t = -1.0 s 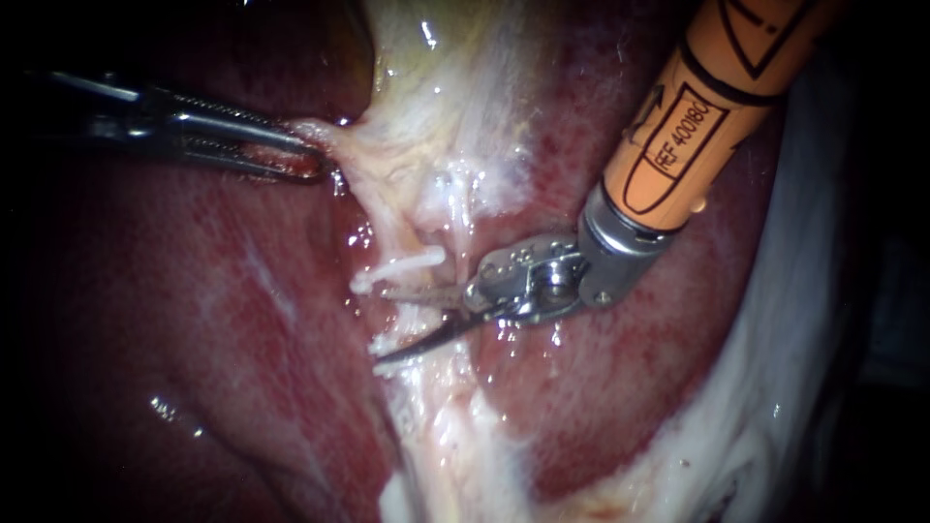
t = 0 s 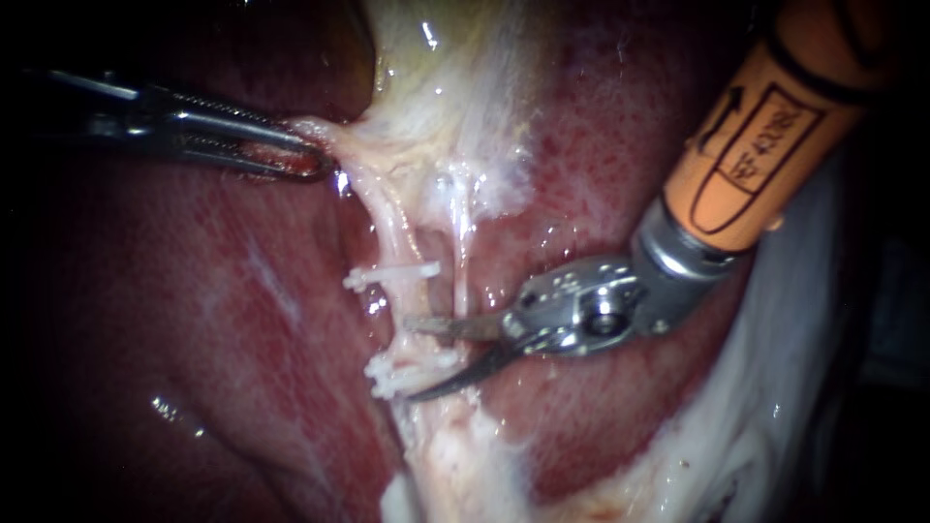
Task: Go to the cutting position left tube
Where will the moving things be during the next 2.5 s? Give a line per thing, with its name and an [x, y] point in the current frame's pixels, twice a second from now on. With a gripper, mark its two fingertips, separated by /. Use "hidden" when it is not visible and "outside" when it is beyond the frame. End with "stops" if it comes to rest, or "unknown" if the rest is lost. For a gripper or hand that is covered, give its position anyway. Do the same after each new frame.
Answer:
right gripper: [405, 323]/[405, 400] [453, 294]/[457, 365] [437, 288]/[439, 353] [427, 295]/[426, 357] [376, 318]/[369, 385] [331, 318]/[335, 383]

